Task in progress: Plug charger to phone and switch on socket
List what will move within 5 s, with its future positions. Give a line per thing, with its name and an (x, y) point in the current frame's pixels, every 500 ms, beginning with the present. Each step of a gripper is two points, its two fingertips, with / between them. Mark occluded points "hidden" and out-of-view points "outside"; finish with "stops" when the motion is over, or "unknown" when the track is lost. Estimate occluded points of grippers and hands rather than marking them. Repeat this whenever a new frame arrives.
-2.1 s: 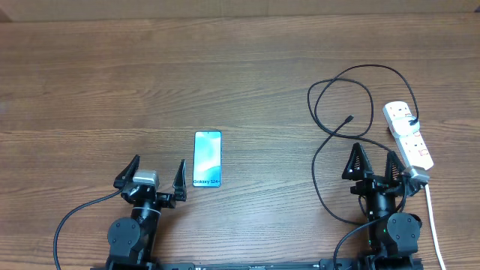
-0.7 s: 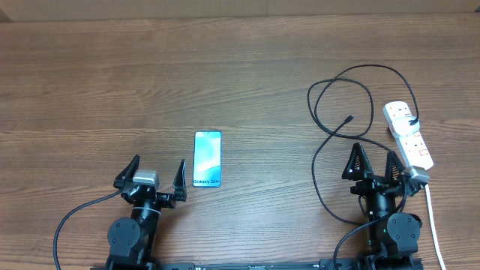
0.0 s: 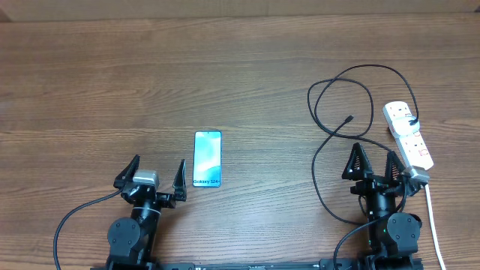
robot's left gripper: (139, 157)/(180, 161) (139, 157)/(180, 161) (139, 157)/(180, 161) (139, 157)/(180, 161) (140, 157)/(180, 161) (146, 158)/(185, 164) (144, 144)/(185, 152) (159, 132)/(198, 133) (189, 133)/(225, 134) (189, 147)/(224, 146) (187, 148)/(221, 146)

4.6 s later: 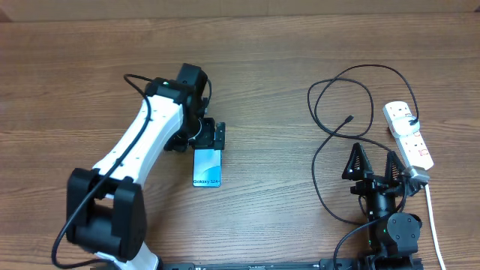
smartphone with blue screen: (207, 159) (207, 159) (207, 159) (207, 160) (207, 157) (210, 149) (212, 141) (213, 140) (214, 138) (216, 140) (218, 148)
robot's left gripper: (185, 149)/(220, 148) (186, 149)/(221, 147) (188, 158)/(222, 155) (191, 162)/(220, 160) (195, 161)/(217, 160) (200, 148)/(222, 146) (201, 144)/(223, 141) (201, 142)/(223, 139) (203, 143)/(224, 138) (205, 143)/(226, 139) (207, 153)/(229, 148)

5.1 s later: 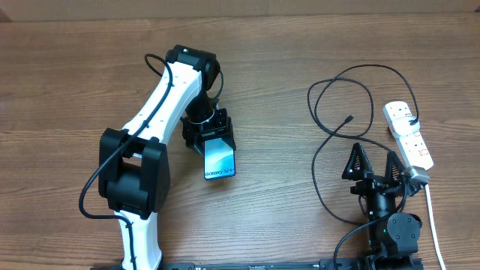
smartphone with blue screen: (219, 150) (229, 152) (231, 151) (233, 151) (233, 150) (233, 149) (234, 147) (231, 144) (228, 149) stops
robot's left gripper: (207, 154)/(229, 149) (218, 156)/(238, 148) (222, 155)/(241, 146) (222, 155)/(241, 146) (222, 155)/(241, 145) (222, 154)/(242, 144) (224, 153)/(243, 141) (221, 149)/(240, 138) (218, 153)/(238, 144) (216, 156)/(237, 147) (216, 150)/(237, 142)

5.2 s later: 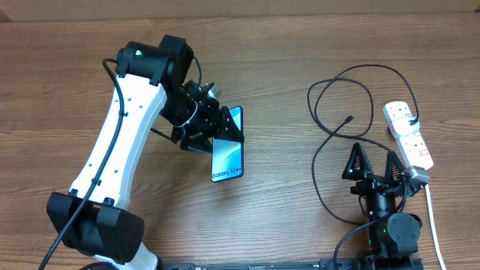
smartphone with blue screen: (227, 145) (216, 132) (209, 126) (209, 122) (210, 119) (211, 119) (212, 117) (212, 116) (213, 115) (214, 111) (217, 110)
robot's left gripper: (215, 149)/(237, 142) (202, 135)/(225, 129) (195, 132)/(218, 126) (195, 130)/(218, 124) (197, 125)/(219, 117) (198, 126)/(220, 116) (201, 124)/(223, 114) (202, 124)/(223, 113) (203, 122)/(223, 110) (201, 118)/(220, 104) (207, 115)/(226, 100)
robot's right gripper: (358, 145)/(390, 153) (358, 145)/(390, 153) (358, 145)/(390, 153) (358, 145)/(390, 153) (318, 164)/(331, 161) (307, 177)/(312, 174) (302, 166)/(311, 175) (274, 170)/(292, 187) (262, 161)/(281, 171) (237, 153)/(255, 151) (234, 128)/(253, 131)

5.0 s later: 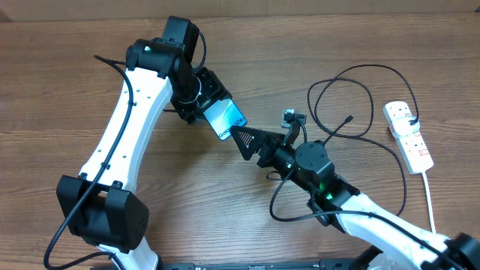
smartphone with blue screen: (217, 110) (227, 107) (233, 110) (237, 112) (238, 112) (238, 113) (234, 119) (230, 124) (226, 130) (223, 134) (211, 131)
robot's left gripper: (207, 115)/(226, 100) (217, 113)/(235, 97) (225, 116)/(243, 101) (228, 117)/(246, 101) (228, 117)/(246, 101) (226, 118)/(249, 99) (220, 112)/(252, 90) (150, 112)/(182, 86) (102, 129)/(142, 107) (77, 176)/(125, 153) (135, 164)/(161, 138)
robot's right gripper: (234, 128)/(253, 131) (233, 120)/(246, 123) (237, 114)/(244, 116) (239, 115)/(243, 116) (241, 115)/(242, 116) (241, 116)/(242, 116) (242, 122)/(242, 122) (237, 131)/(237, 131) (233, 136)/(233, 136) (231, 140)/(231, 140) (224, 137)/(224, 137)

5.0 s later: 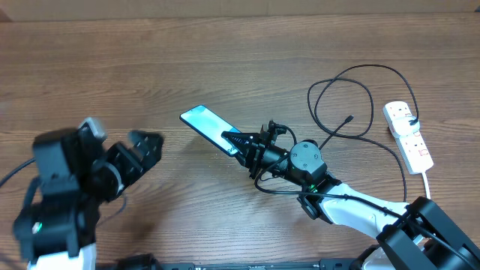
robot's left gripper: (135, 164)/(161, 138) (179, 148)/(187, 123) (197, 131)/(205, 109) (203, 128)/(210, 110) (202, 126)/(209, 111) (207, 126)/(212, 114) (211, 125)/(214, 119) (213, 123)/(213, 123) (213, 123)/(213, 123) (213, 123)/(213, 123) (212, 119)/(212, 119)

